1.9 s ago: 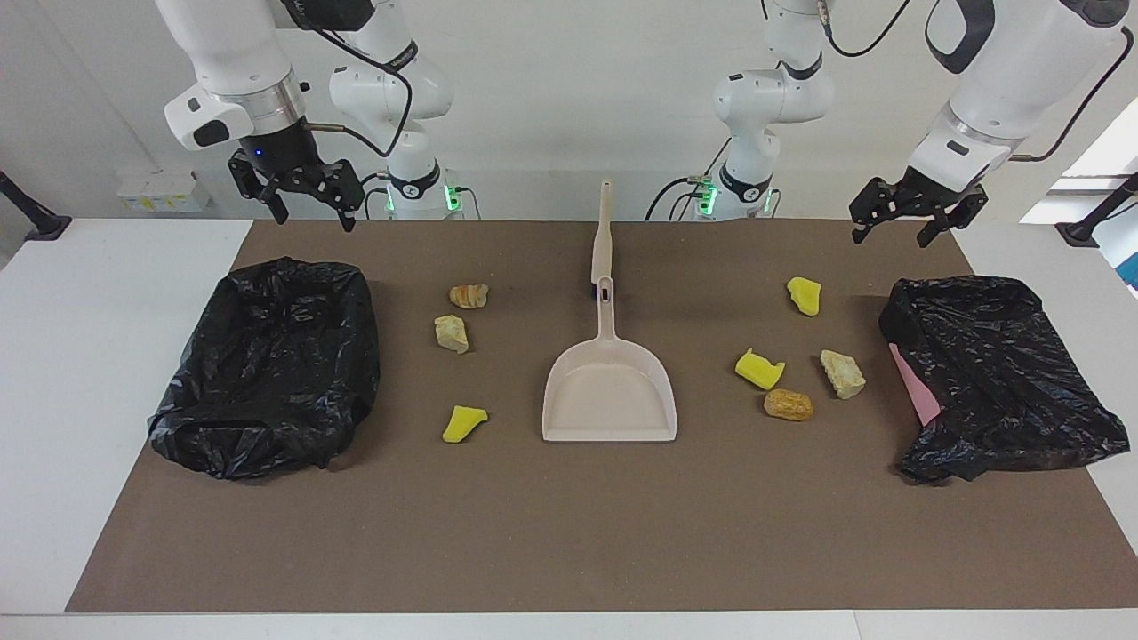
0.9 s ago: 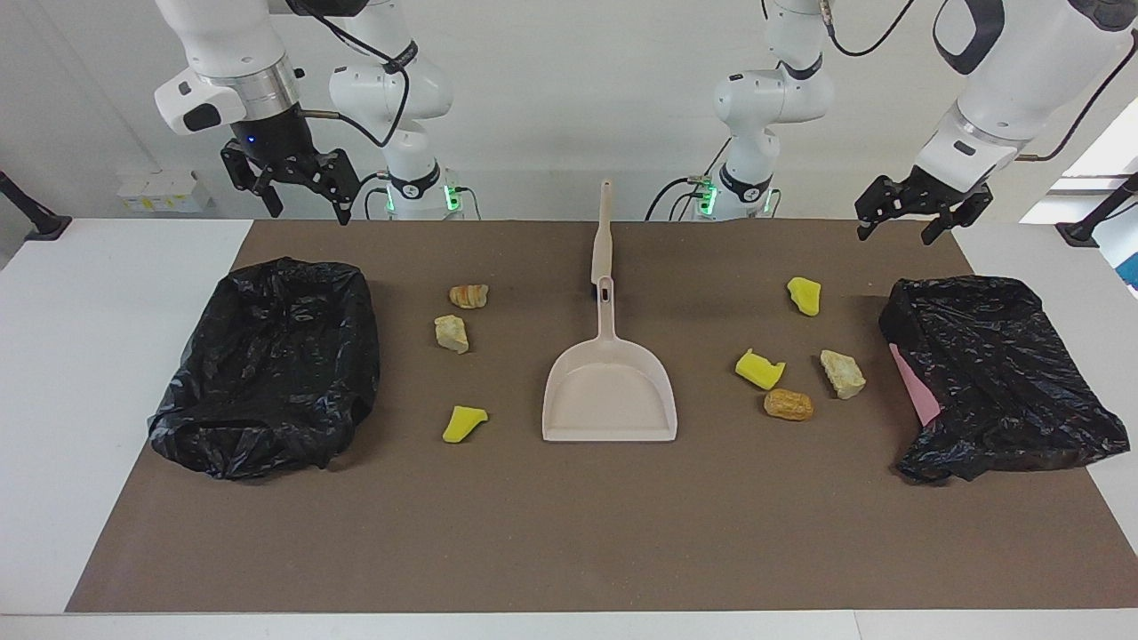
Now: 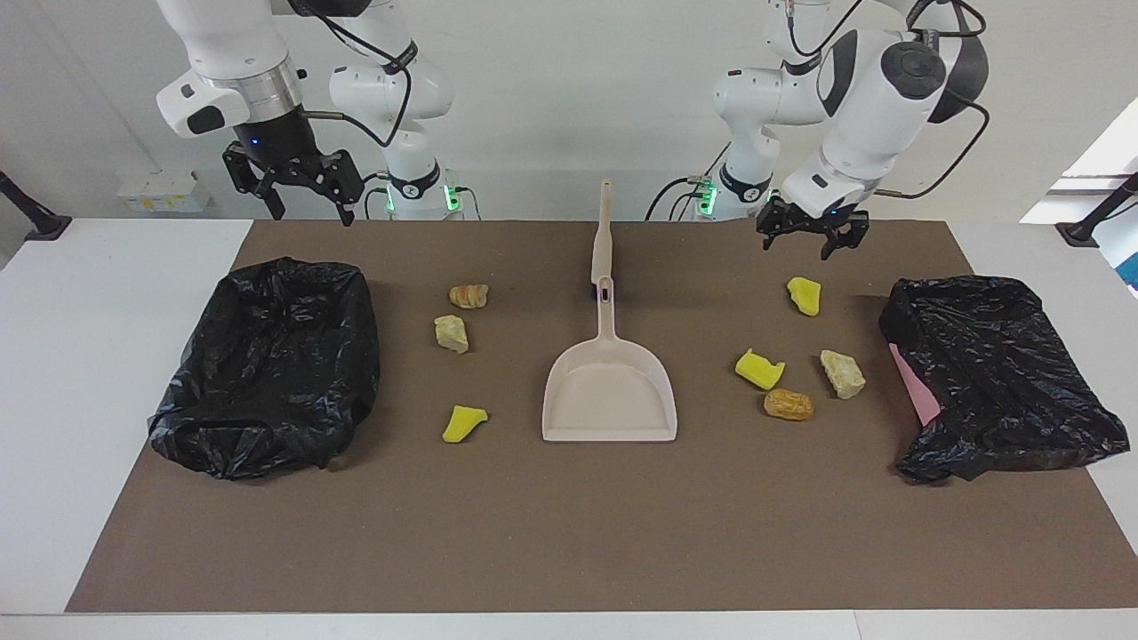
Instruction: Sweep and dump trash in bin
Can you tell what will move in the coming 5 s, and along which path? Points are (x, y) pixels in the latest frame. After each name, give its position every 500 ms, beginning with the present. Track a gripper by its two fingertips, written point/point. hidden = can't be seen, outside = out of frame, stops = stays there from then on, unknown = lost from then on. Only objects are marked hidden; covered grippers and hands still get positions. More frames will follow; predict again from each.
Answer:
beige hand brush: (603, 244) (603, 244) (603, 244) (603, 244) (603, 244) hidden hidden (709, 279) (740, 280) (805, 274) (825, 266)
robot's left gripper: (734, 246)/(785, 254) (668, 238)/(713, 247) (601, 221)/(642, 228) (579, 208)/(617, 216) (590, 215)/(609, 218) (606, 223)/(618, 224) (644, 244)/(655, 244) (688, 243)/(701, 243) (728, 236)/(741, 235) (771, 240)/(782, 234) (784, 231)/(794, 224)
robot's right gripper: (283, 216)/(347, 222) (308, 225)/(373, 229) (402, 277)/(464, 277) (526, 307)/(581, 308) (576, 317)/(626, 318) (586, 326)/(625, 327) (591, 322)/(626, 323) (593, 315)/(623, 316) (600, 313)/(615, 313) (577, 319)/(593, 316) (539, 344)/(550, 334)

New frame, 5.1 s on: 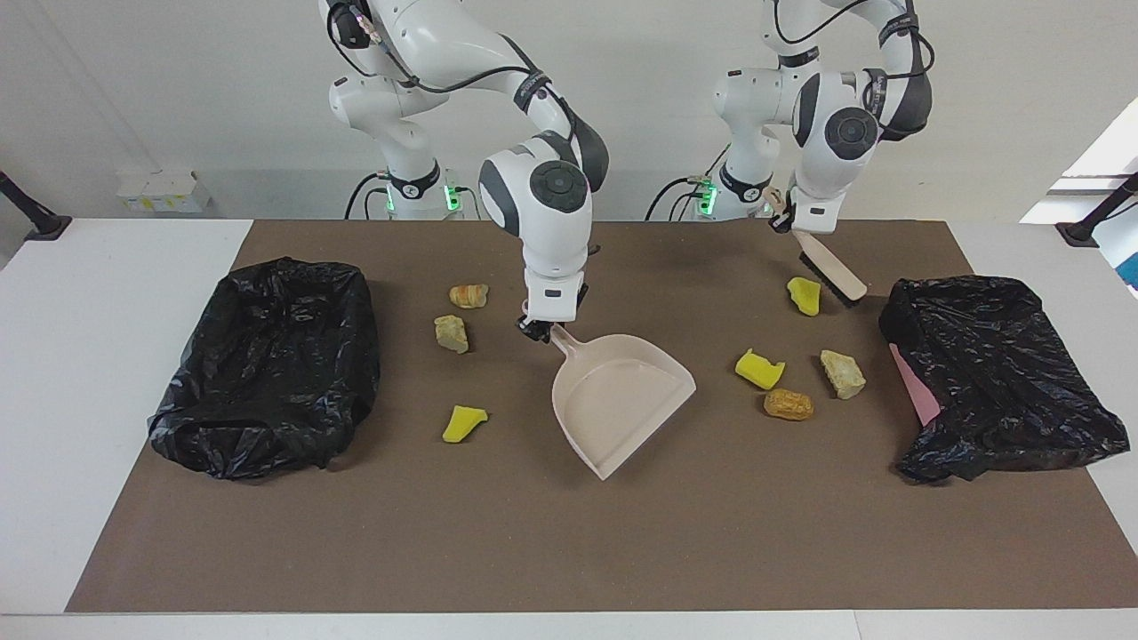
beige dustpan: (615, 395) (612, 391) (595, 378) (587, 372) stops
beige hand brush: (827, 265) (820, 268) (809, 312) (817, 332) (872, 356) (868, 364) (804, 369) (739, 360) (651, 336) (640, 332) (732, 360)
yellow sponge piece: (804, 293) (804, 293) (783, 343) (773, 366) (773, 366) (773, 366) (754, 359) (703, 350) (614, 336) stops
notched yellow sponge piece: (759, 370) (759, 370) (741, 376) (733, 379) (733, 379) (733, 379) (713, 373) (666, 361) (579, 355) (571, 363) (571, 363)
flat pale beige chunk: (841, 373) (841, 373) (842, 383) (838, 392) (837, 390) (837, 389) (773, 385) (705, 375) (617, 362) (608, 371) (610, 372)
orange-brown oval chunk: (788, 405) (788, 405) (788, 405) (788, 405) (788, 405) (788, 405) (743, 411) (719, 413) (695, 416) stops
robot's left gripper: (783, 234)/(793, 227) (773, 266)/(783, 262) (763, 293)/(774, 289) (804, 296)/(817, 293) (863, 314)/(876, 313) (827, 328)/(841, 327) (781, 325)/(793, 327) (716, 312)/(728, 314) (633, 289)/(645, 291) (657, 297)/(670, 297) (731, 327)/(743, 326)
robot's right gripper: (533, 348)/(543, 337) (515, 375)/(517, 361) (510, 378)/(510, 364) (509, 374)/(509, 361) (507, 366)/(508, 353) stops

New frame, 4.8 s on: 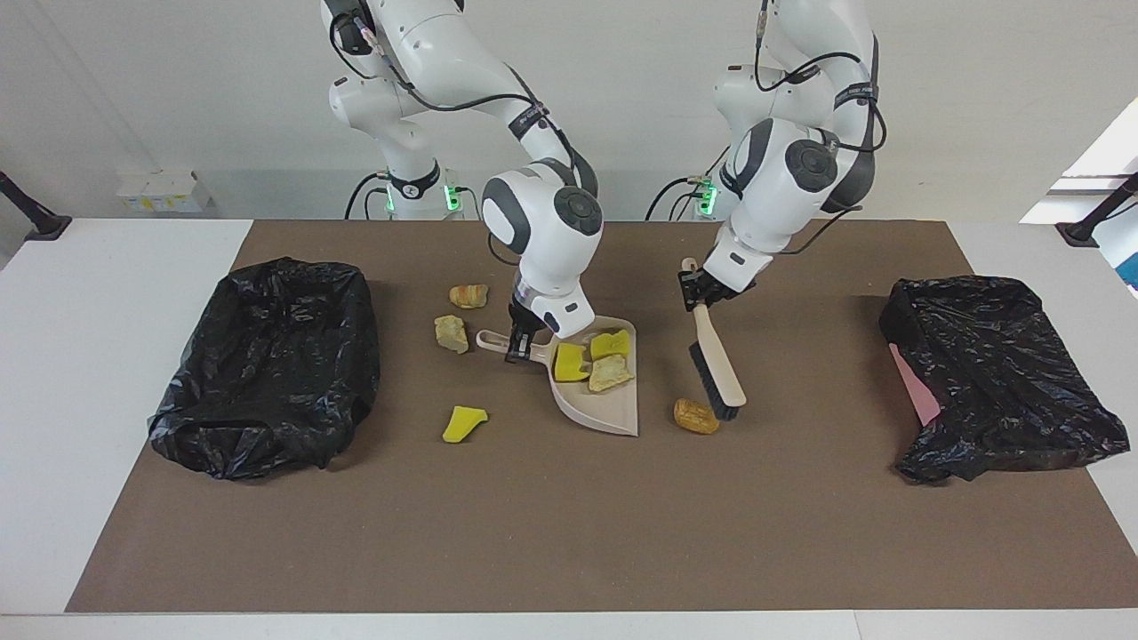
beige dustpan: (585, 370) (585, 370) (585, 370) (585, 370) (576, 375) (550, 383) (504, 380) (402, 362) (291, 321) (277, 299) (242, 295)
beige hand brush: (713, 352) (760, 371) (735, 394) (686, 373) (668, 349) (687, 327) (669, 307) (646, 284) (631, 279) stops
yellow sponge piece: (608, 343) (608, 343) (608, 343) (607, 342) (599, 347) (578, 357) (539, 354) (446, 338) (341, 302) (327, 284) (296, 288)
notched yellow sponge piece: (571, 363) (571, 363) (571, 363) (569, 362) (558, 365) (531, 371) (487, 367) (388, 343) (281, 294) (268, 274) (239, 274)
flat pale beige chunk: (610, 372) (610, 372) (610, 372) (606, 369) (594, 373) (568, 382) (524, 379) (420, 363) (306, 323) (291, 308) (262, 313)
orange-brown oval chunk: (695, 416) (695, 416) (695, 416) (643, 402) (598, 399) (569, 410) (523, 408) (411, 391) (285, 351) (274, 334) (245, 340)
robot's left gripper: (705, 315)/(717, 314) (742, 348)/(755, 348) (691, 338)/(704, 339) (641, 310)/(654, 313) (675, 309)/(688, 310) (669, 274)/(682, 274) (633, 250)/(645, 249) (614, 251)/(632, 249) (624, 275)/(667, 270) (680, 310)/(726, 304) (769, 300)/(820, 298)
robot's right gripper: (510, 361)/(513, 348) (510, 361)/(513, 348) (510, 361)/(512, 348) (510, 361)/(512, 348) (508, 361)/(511, 348) (456, 362)/(462, 349) (354, 342)/(365, 329) (267, 287)/(283, 276) (214, 256)/(230, 245) (201, 232)/(217, 221) (160, 223)/(177, 212)

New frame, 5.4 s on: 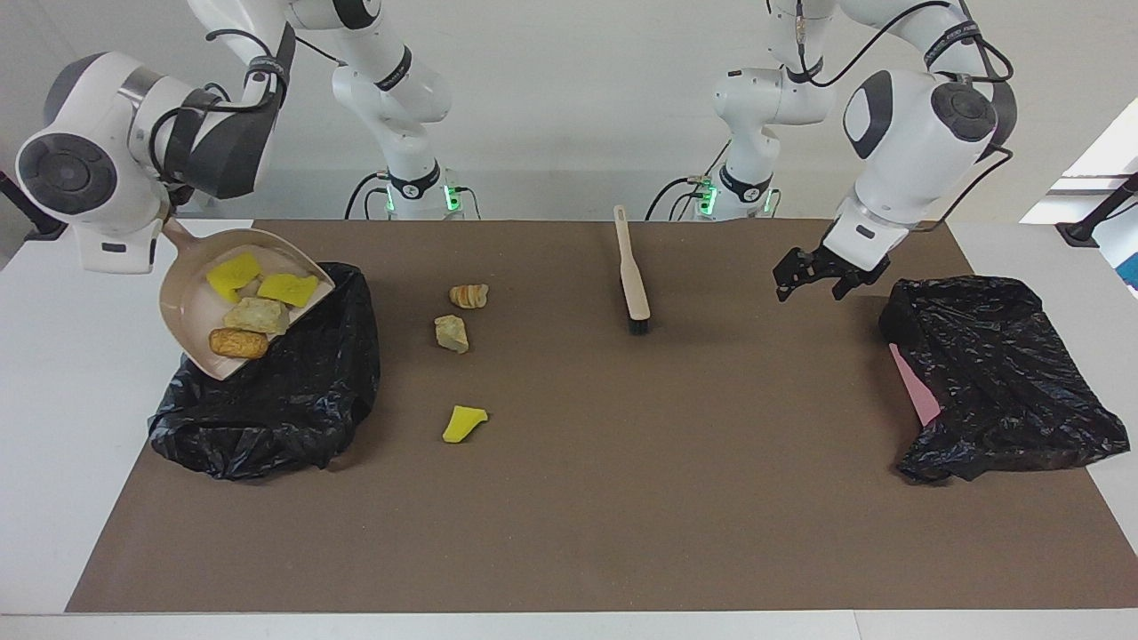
beige dustpan: (233, 295) (215, 298) (250, 312) (330, 341) (407, 369) (554, 421) (626, 436) (652, 439) stops
yellow sponge piece: (288, 288) (301, 329) (297, 324) hidden (301, 315) stops
notched yellow sponge piece: (233, 276) (266, 355) (268, 363) hidden (268, 363) stops
flat pale beige chunk: (256, 316) (318, 389) (320, 388) (320, 388) hidden (320, 388) stops
orange-brown oval chunk: (238, 343) (248, 400) stops
robot's left gripper: (827, 284)/(881, 283) (872, 266)/(928, 263) (875, 252)/(932, 250) (877, 250)/(937, 249) (877, 247)/(936, 246) (877, 247)/(936, 246) (875, 245)/(935, 244) (875, 245)/(934, 244) (874, 245)/(933, 244) (859, 253)/(919, 254) (785, 304)/(843, 313)
robot's right gripper: (130, 228)/(148, 215) (116, 221)/(135, 209) (143, 221)/(163, 209) (286, 259)/(307, 251) (406, 290)/(426, 286) (528, 335)/(545, 333) (608, 354)/(625, 354) (631, 365)/(647, 365) (629, 365)/(654, 364) (628, 326)/(669, 324) (617, 242)/(655, 239)

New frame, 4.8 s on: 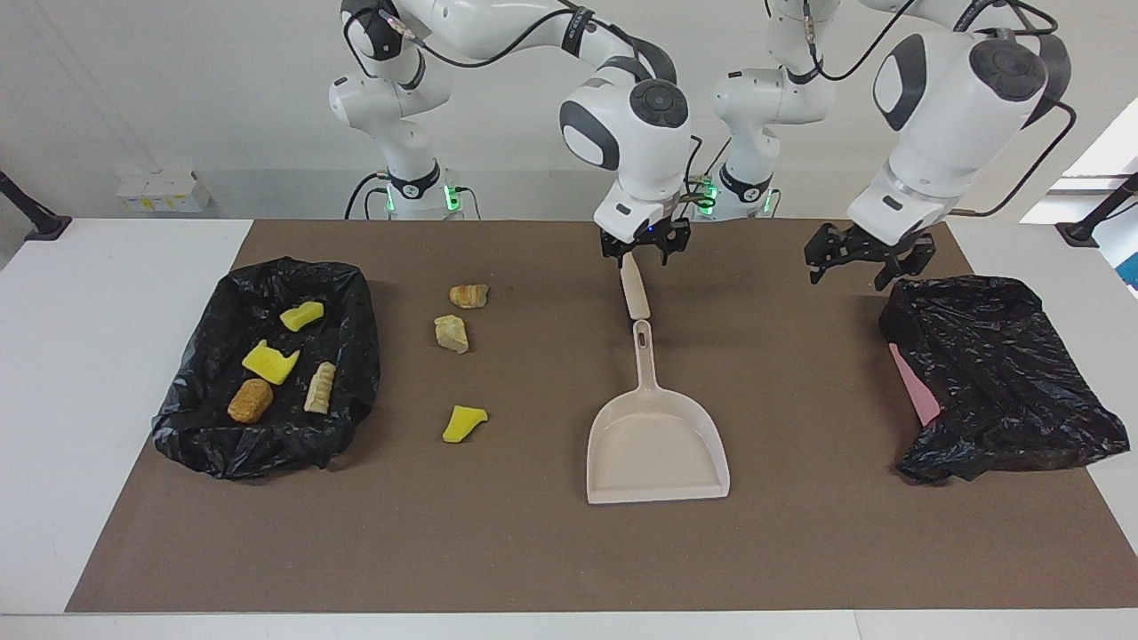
beige dustpan: (656, 441) (656, 441) (656, 441) (656, 441) (646, 448) (698, 451) (756, 433) (759, 400) (712, 370) (663, 348) (639, 335)
beige hand brush: (631, 279) (631, 279) (631, 279) (631, 279) (630, 274) (618, 262) (556, 255) (483, 265) (449, 264) (445, 271) (465, 296)
robot's left gripper: (815, 282)/(874, 288) (731, 337)/(787, 349) (655, 361)/(707, 371) (624, 359)/(667, 367) (646, 368)/(663, 372) (705, 369)/(724, 375) (801, 349)/(819, 359) (820, 339)/(835, 353) (785, 337)/(792, 352) (735, 323)/(738, 337) (704, 312)/(707, 325)
robot's right gripper: (621, 264)/(661, 261) (607, 240)/(642, 237) (608, 243)/(641, 240) (612, 242)/(640, 239) (618, 242)/(629, 241) (617, 230)/(628, 230) (558, 210)/(569, 213) (498, 226)/(509, 232) (469, 221)/(479, 228) (465, 229)/(475, 235) (486, 256)/(496, 261)

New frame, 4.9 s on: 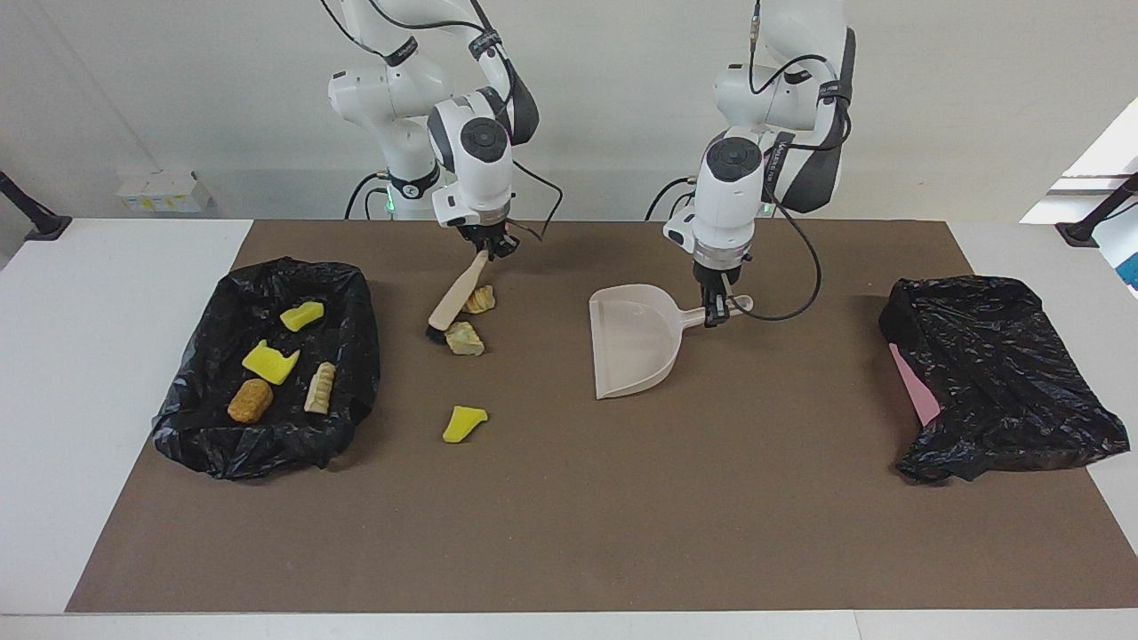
beige dustpan: (642, 336) (621, 329) (617, 332) (614, 339) (618, 344) (623, 348) (629, 343) (629, 344) (627, 351) (647, 358) (667, 364)
beige hand brush: (461, 292) (501, 332) (558, 314) (589, 296) (527, 347) (452, 396) (438, 413) (503, 392) (567, 346) (577, 322) (574, 299)
small striped tan chunk: (477, 299) (518, 334) (572, 322) (605, 322) (608, 325) (612, 328) (617, 322) (616, 323) (613, 330) (631, 335) (654, 341)
angular pale beige chunk: (462, 338) (515, 357) (571, 359) (588, 368) (596, 372) (605, 378) (619, 375) (617, 376) (609, 380) (628, 382) (653, 391)
yellow sponge wedge: (464, 423) (464, 423) (464, 423) (464, 423) (464, 423) (464, 423) (472, 417) (517, 382) (582, 337) (601, 333) (626, 336)
robot's left gripper: (707, 313)/(710, 326) (686, 307)/(689, 320) (676, 307)/(681, 320) (676, 312)/(681, 324) (683, 316)/(689, 328) (685, 315)/(692, 326) (689, 299)/(699, 310) (687, 300)/(696, 311) (681, 311)/(689, 322) (708, 329)/(715, 342) (739, 338)/(746, 352)
robot's right gripper: (482, 253)/(492, 258) (523, 291)/(534, 296) (572, 274)/(583, 278) (592, 255)/(604, 257) (528, 293)/(541, 294) (430, 343)/(444, 343) (417, 361)/(431, 360) (479, 340)/(492, 337) (546, 291)/(558, 289) (562, 271)/(575, 270) (566, 242)/(579, 243)

